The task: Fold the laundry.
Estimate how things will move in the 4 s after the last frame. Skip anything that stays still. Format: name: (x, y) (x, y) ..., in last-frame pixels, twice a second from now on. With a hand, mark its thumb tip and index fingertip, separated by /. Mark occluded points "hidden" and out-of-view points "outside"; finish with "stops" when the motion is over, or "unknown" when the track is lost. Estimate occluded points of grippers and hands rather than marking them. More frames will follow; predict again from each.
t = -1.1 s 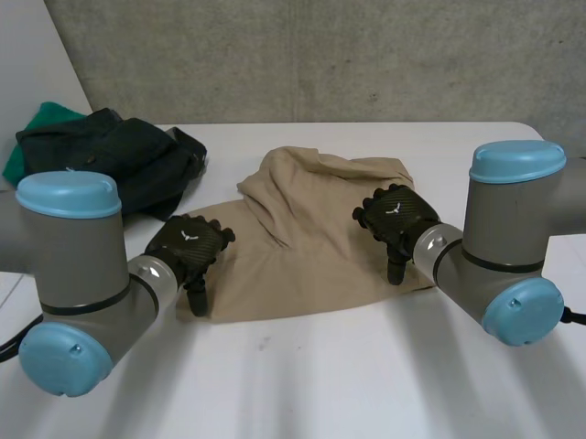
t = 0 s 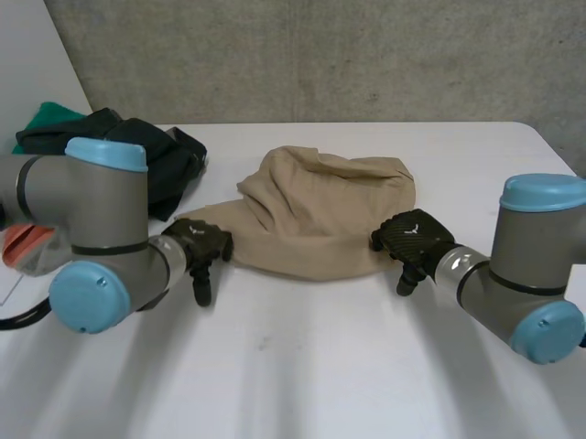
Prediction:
khaki shorts: (309, 218) (315, 200) (321, 183) (324, 158) (316, 133) (311, 217) (309, 213) (308, 211) (311, 218)
left robot hand: (203, 302)/(226, 256) (195, 225)/(213, 191) (187, 148)/(201, 125) (178, 88)/(188, 75) (174, 131)/(187, 117) (201, 271)/(215, 251) (201, 229)/(210, 216) (195, 223)/(205, 212) (178, 286)/(192, 273)
right robot hand: (403, 292)/(376, 248) (411, 218)/(391, 182) (419, 145)/(406, 115) (425, 84)/(416, 61) (419, 109)/(407, 84) (403, 259)/(387, 211) (427, 319)/(402, 265) (395, 281)/(383, 245) (428, 275)/(414, 258)

